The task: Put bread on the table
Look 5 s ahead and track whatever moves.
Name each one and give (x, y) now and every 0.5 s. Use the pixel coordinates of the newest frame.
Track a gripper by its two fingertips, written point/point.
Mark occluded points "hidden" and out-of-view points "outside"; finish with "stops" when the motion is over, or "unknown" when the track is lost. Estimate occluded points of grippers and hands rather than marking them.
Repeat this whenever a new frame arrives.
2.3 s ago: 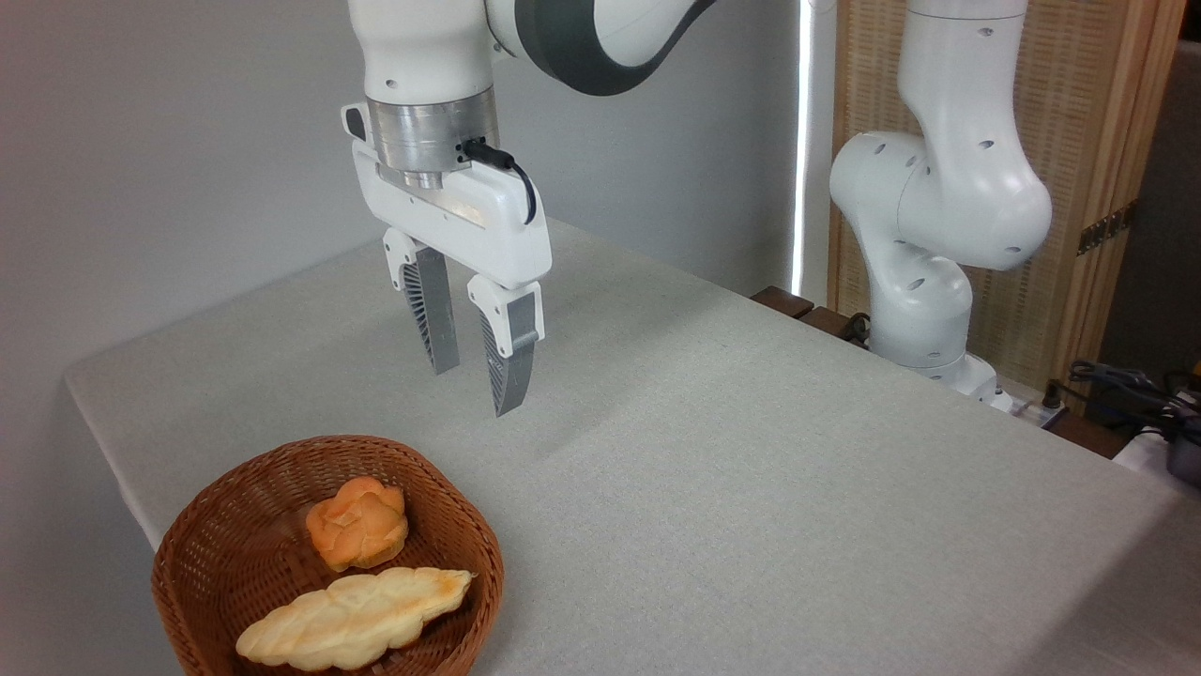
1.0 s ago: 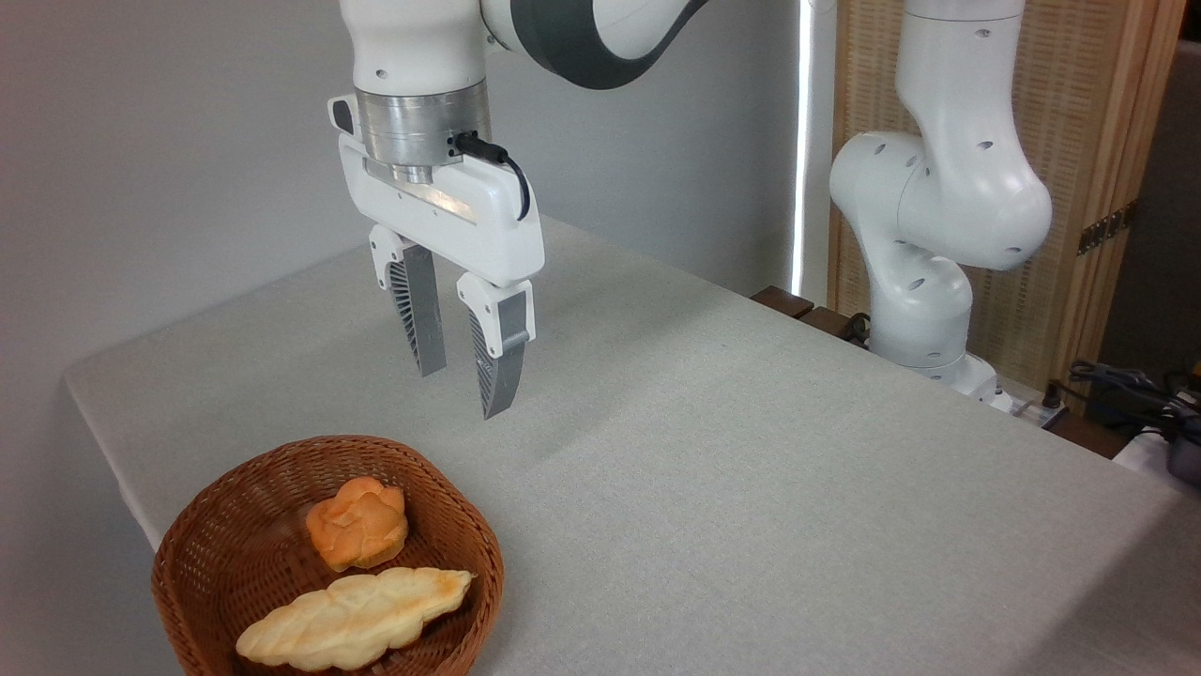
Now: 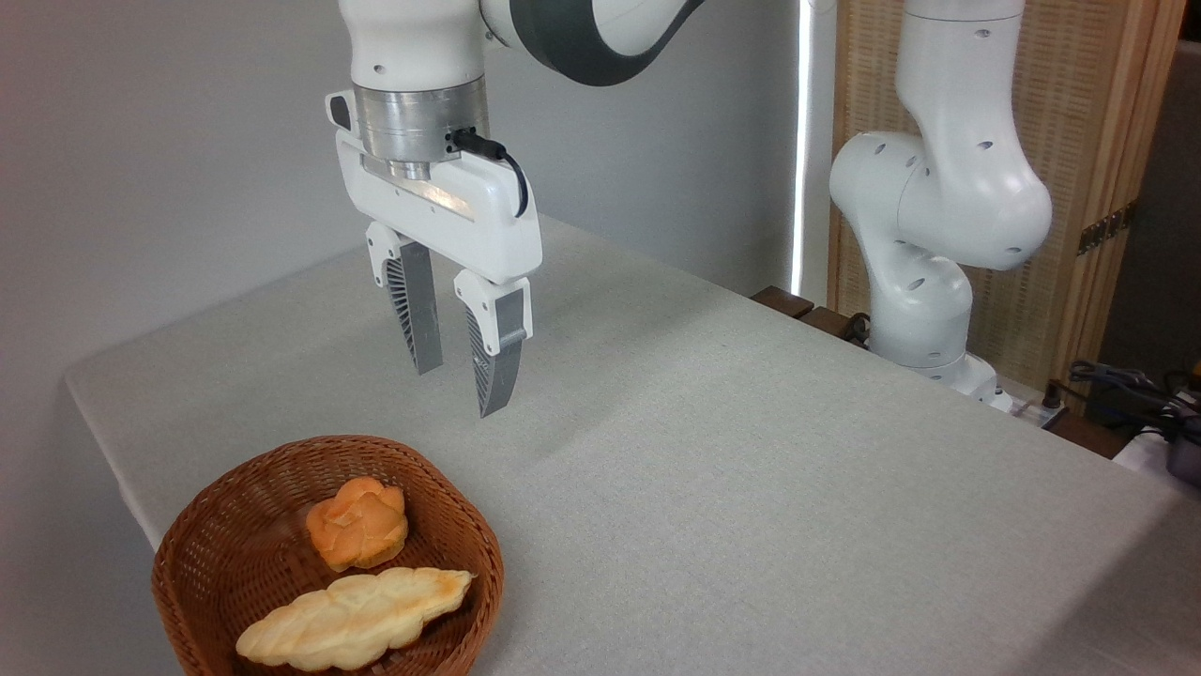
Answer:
white robot gripper with grey fingers: (430, 370)/(493, 413) (430, 371)/(497, 415) (428, 372)/(496, 415) (428, 370)/(495, 413) (426, 368)/(492, 412) (426, 370)/(492, 413) (428, 374)/(493, 417) (430, 379)/(493, 422) (416, 385)/(482, 428) (357, 399)/(431, 442) (342, 443)/(411, 483)

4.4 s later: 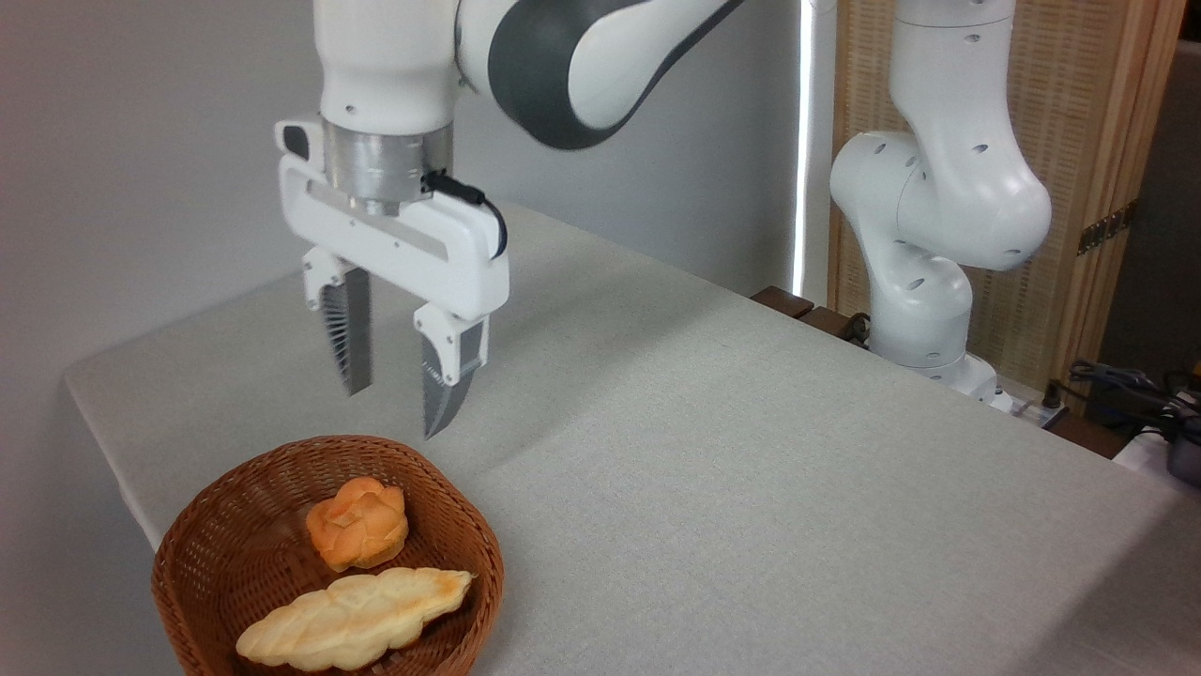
round orange bread roll: (357, 524) (355, 523) (354, 522) (351, 524) (347, 528) (347, 526) (342, 518) (327, 499) (383, 451) (452, 420) (494, 412)
white robot gripper with grey fingers: (360, 391)/(435, 434) (345, 435)/(415, 475) (330, 479)/(395, 516) (322, 508)/(385, 545) (324, 514)/(389, 553) (320, 512)/(373, 545) (311, 503)/(359, 534) (296, 484)/(348, 518) (351, 436)/(404, 465) (423, 405)/(470, 433) (467, 397)/(508, 427)

